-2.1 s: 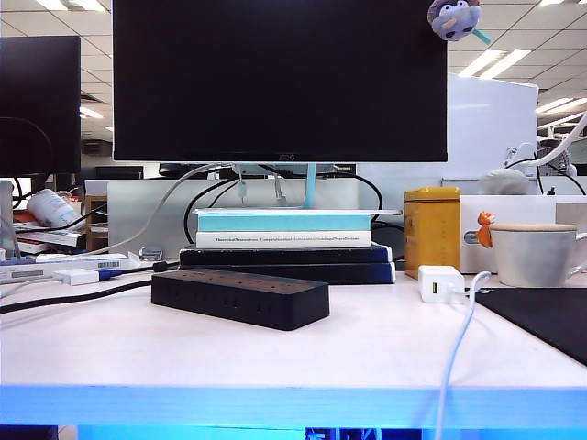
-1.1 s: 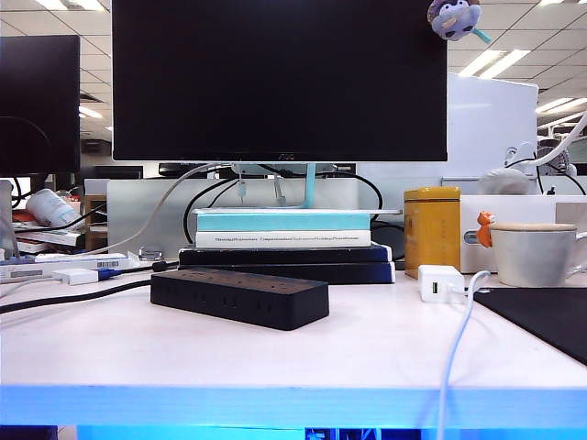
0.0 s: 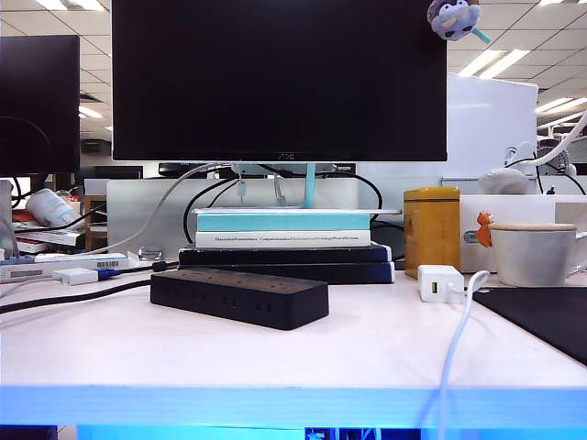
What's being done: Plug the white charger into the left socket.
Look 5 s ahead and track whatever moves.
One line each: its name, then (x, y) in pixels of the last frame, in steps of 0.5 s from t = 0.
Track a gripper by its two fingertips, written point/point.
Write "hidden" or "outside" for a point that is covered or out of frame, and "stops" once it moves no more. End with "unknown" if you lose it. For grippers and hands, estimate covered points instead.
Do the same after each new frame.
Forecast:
white charger: (441, 283) (441, 283) (441, 283) (441, 283) (440, 282) (427, 251) (360, 98) (304, 1) hidden hidden hidden
robot's right gripper: outside (457, 171)/(459, 172) (424, 236)/(482, 248) (410, 278)/(476, 291) (409, 284)/(468, 296) (406, 259)/(440, 268) (334, 71)/(353, 97) outside outside outside outside

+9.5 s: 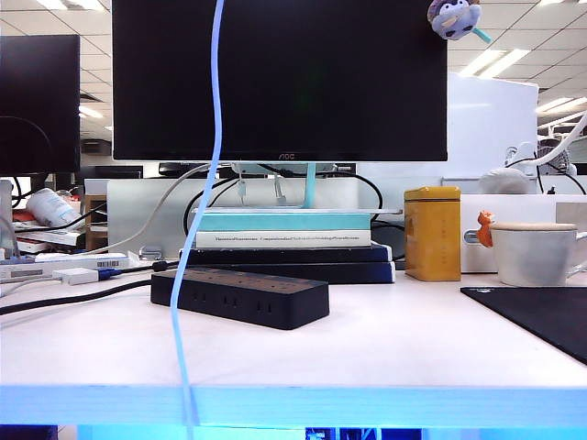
white charger: hidden hidden hidden hidden hidden hidden hidden hidden (227, 5) (242, 81) (246, 158)
robot's right gripper: outside outside outside outside outside outside outside outside outside (225, 76)/(245, 92) (229, 160)/(250, 171)

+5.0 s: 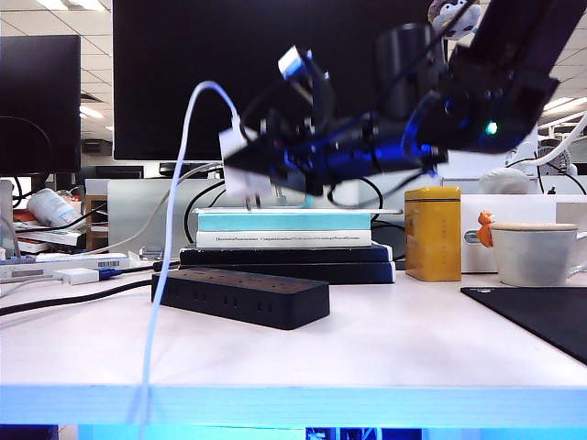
white charger: (246, 163) (237, 190) (232, 205) (215, 216) (221, 230) stops
robot's left gripper: outside (90, 95)/(124, 77) (88, 98)/(123, 79) (86, 102)/(121, 83) (85, 104)/(120, 84) (85, 104)/(120, 84) (125, 80)/(159, 58) (187, 161)/(189, 160) (201, 181)/(203, 180) (212, 197)/(214, 196) (214, 199)/(215, 198)
robot's right gripper: (229, 164)/(250, 175) (221, 203)/(245, 211) (221, 204)/(245, 214) (203, 208)/(229, 218) (204, 230)/(230, 238) (204, 235)/(229, 242) (201, 237)/(227, 241) (201, 237)/(227, 241) (200, 237)/(226, 241) stops

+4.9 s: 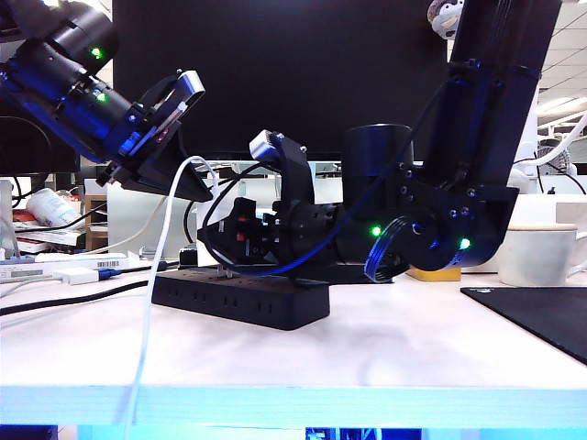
robot's left gripper: (214, 199)/(215, 198) (215, 200)/(217, 199) (220, 207)/(221, 206) (223, 209)/(224, 208) stops
robot's right gripper: (199, 241)/(224, 245) (198, 246)/(223, 247) (198, 255)/(223, 256) (200, 257)/(225, 257) (200, 255)/(225, 255) (193, 256)/(232, 258) (200, 240)/(237, 244) (209, 228)/(248, 238) (204, 213)/(240, 229) (234, 193)/(264, 208) (244, 199)/(245, 199)

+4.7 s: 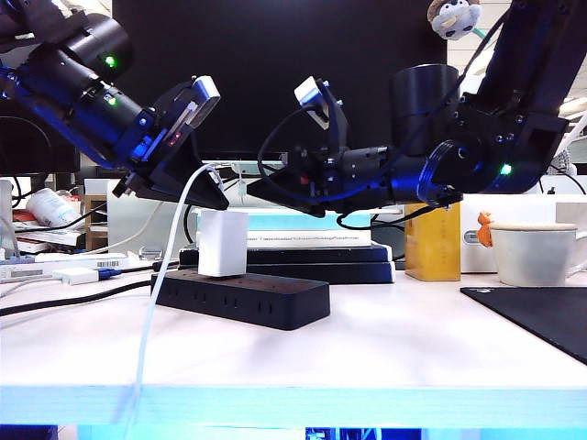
robot's left gripper: (222, 213)/(223, 211) (222, 213)/(223, 211) (222, 213)/(223, 212) (220, 214)/(221, 213) (217, 218)/(218, 217) (209, 219)/(211, 219) (170, 214)/(171, 213) (157, 83)/(159, 83) outside outside outside
robot's right gripper: (248, 190)/(252, 192) (237, 193)/(238, 193) (225, 206)/(226, 206) (214, 209)/(215, 210) (211, 217)/(212, 218) (207, 215)/(208, 216) (217, 175)/(218, 176) (250, 12)/(251, 12) outside outside (550, 166)/(552, 167)

